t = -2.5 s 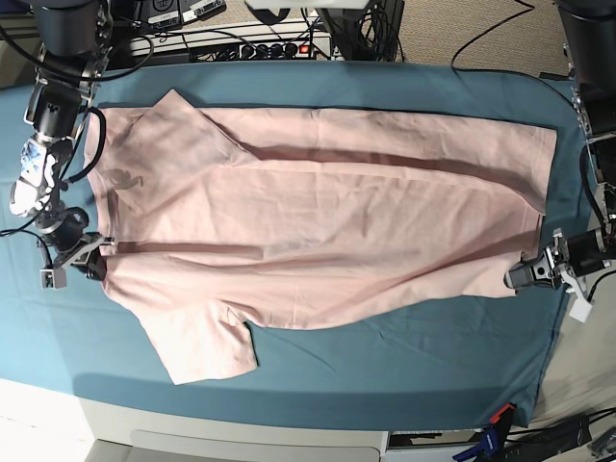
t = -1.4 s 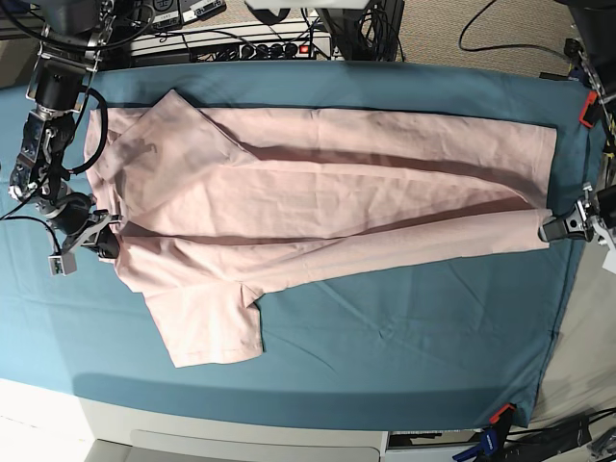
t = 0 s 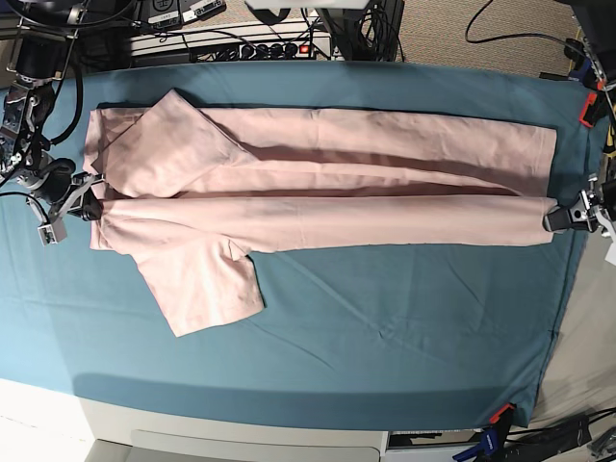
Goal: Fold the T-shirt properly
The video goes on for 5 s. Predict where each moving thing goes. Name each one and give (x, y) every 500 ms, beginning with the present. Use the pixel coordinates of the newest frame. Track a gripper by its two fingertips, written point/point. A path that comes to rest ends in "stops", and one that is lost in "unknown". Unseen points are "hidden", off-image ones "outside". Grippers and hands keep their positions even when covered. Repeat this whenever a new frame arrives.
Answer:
pink T-shirt: (299, 188) (300, 186) (300, 185) (300, 184) (300, 184) (300, 184) (301, 184) (302, 184) (304, 183) (313, 176) (315, 174)
robot's left gripper: (552, 233)/(552, 233) (558, 234)/(557, 234) (558, 234)/(557, 234) (556, 220)/(556, 220) (558, 216)/(552, 219) (559, 237)/(553, 240) (561, 260)/(555, 261) stops
robot's right gripper: (100, 208)/(99, 208) (99, 201)/(98, 201) (103, 190)/(102, 190) (106, 182)/(105, 182) (111, 184)/(95, 187) (60, 253)/(46, 249) (148, 295)/(139, 285) (209, 299)/(196, 292) (193, 294)/(191, 293) (221, 224)/(219, 225) (255, 150)/(248, 156)

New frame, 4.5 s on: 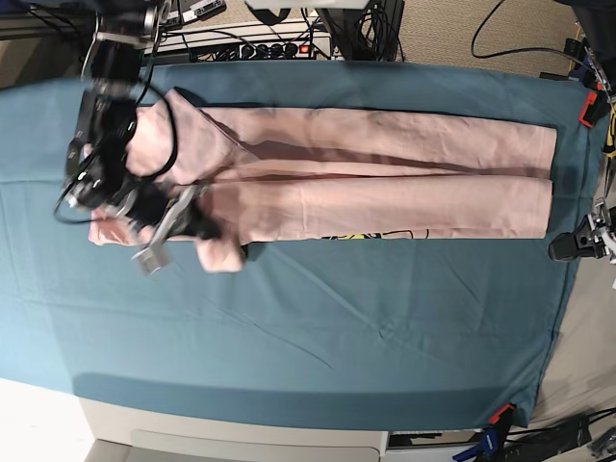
pink T-shirt: (313, 176) (315, 174) (314, 173) (314, 172) (314, 172) (314, 172) (311, 172) (299, 172) (286, 171) (259, 171) (247, 171)
robot's left gripper: (560, 262)/(557, 262) (560, 261)/(557, 262) (560, 261)/(557, 262) (559, 254)/(555, 255) (551, 189)/(543, 191) (568, 201)/(557, 204) (541, 199)/(531, 203) (530, 201)/(528, 201) (462, 205)/(460, 205) (347, 215)/(345, 213) (301, 207)/(300, 205)
robot's right gripper: (221, 224)/(219, 225) (255, 150)/(248, 156) (288, 114)/(274, 132) (274, 139)/(259, 155) (208, 196)/(187, 205) (207, 195)/(187, 205) (207, 196)/(187, 205) (199, 196)/(177, 204) (157, 201)/(133, 204) (141, 194)/(117, 195) (141, 195)/(117, 196)

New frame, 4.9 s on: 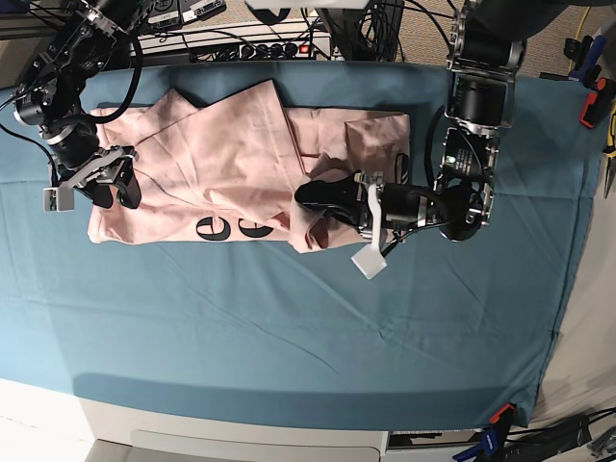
pink T-shirt: (247, 171) (244, 171) (242, 171) (239, 171) (238, 170) (237, 170) (238, 170) (237, 170) (227, 169) stops
robot's left gripper: (307, 207)/(305, 205) (288, 207)/(287, 205) (281, 201)/(280, 199) (266, 190)/(264, 188) (257, 196)/(251, 188) (223, 221)/(220, 216) (304, 210)/(304, 210) (310, 178)/(310, 178) (259, 158)/(259, 158) (278, 180)/(278, 179) (349, 208)/(349, 208)

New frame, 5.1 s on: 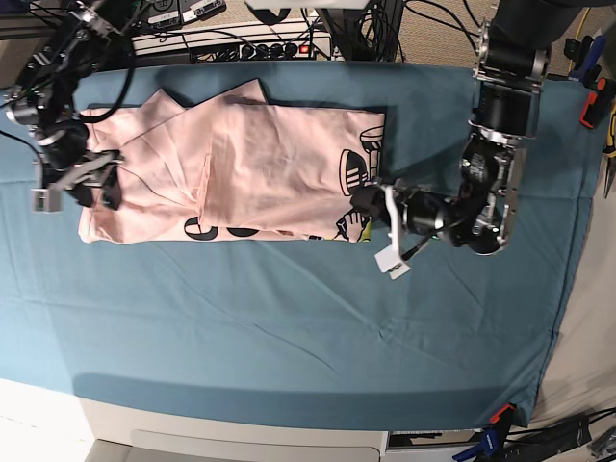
pink T-shirt: (230, 170) (230, 170) (231, 170) (233, 170) (235, 170) (261, 170) (284, 174) (295, 175) (299, 174) stops
robot's left gripper: (356, 207)/(356, 207) (343, 217)/(335, 206) (329, 223)/(321, 212) (330, 223)/(321, 212) (330, 235)/(322, 222) (416, 278)/(405, 266) (448, 276)/(437, 265) (447, 277)/(436, 266) (447, 277)/(436, 266) (447, 271)/(435, 260) (446, 263)/(435, 253)
robot's right gripper: (121, 197)/(97, 196) (72, 195)/(57, 186) (119, 198)/(110, 189) (127, 194)/(118, 186) (130, 202)/(130, 201) (197, 191)/(196, 192) (309, 182)/(306, 183) (330, 198)/(327, 199) (365, 189)/(345, 203) (388, 146)/(372, 171) (321, 108)/(296, 129)

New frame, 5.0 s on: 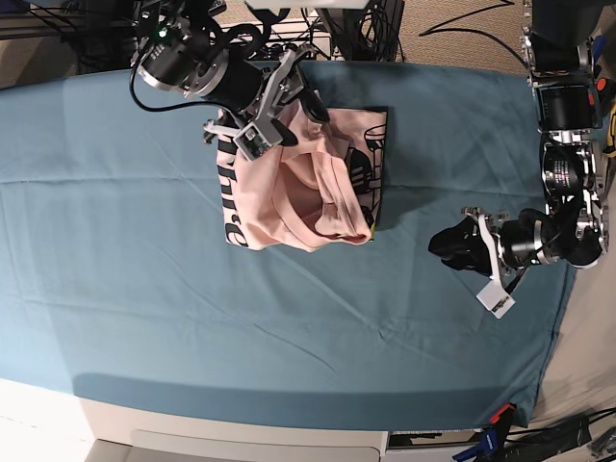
robot's left gripper: (446, 263)/(435, 253) (446, 264)/(435, 253) (446, 263)/(434, 253) (446, 264)/(435, 253) (446, 263)/(435, 253) (445, 264)/(434, 253) (434, 263)/(423, 252) (433, 244)/(422, 234) (429, 208)/(419, 199) (418, 153)/(409, 145) (416, 121)/(397, 107)
robot's right gripper: (321, 108)/(296, 129) (323, 95)/(295, 118) (317, 103)/(298, 117) (356, 113)/(354, 115) (378, 101)/(357, 124) (244, 231)/(215, 238) (253, 251)/(242, 244) (253, 253)/(249, 250) stops

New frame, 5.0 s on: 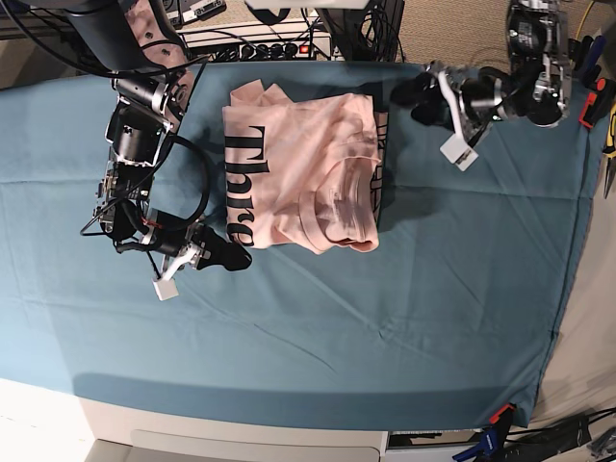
pink T-shirt: (301, 170) (301, 170) (301, 170) (301, 171) (301, 171) (302, 172) (303, 177) (318, 181) (325, 186) (333, 191) (332, 193)
robot's left gripper: (416, 121)/(397, 107) (392, 124)/(372, 112) (388, 124)/(368, 112) (363, 116)/(343, 102) (369, 130)/(348, 116) (373, 136)/(359, 129) (374, 145)/(370, 143) (400, 171)/(396, 169) (407, 202)/(403, 200) (404, 216)/(400, 214) (382, 244)/(378, 241)
robot's right gripper: (252, 249)/(252, 249) (252, 249)/(252, 249) (252, 249)/(252, 249) (252, 249)/(252, 249) (252, 249)/(252, 249) (252, 249)/(252, 249) (251, 248)/(251, 248) (240, 216)/(240, 216) (251, 203)/(251, 203) (300, 178)/(300, 178) (307, 150)/(306, 151)

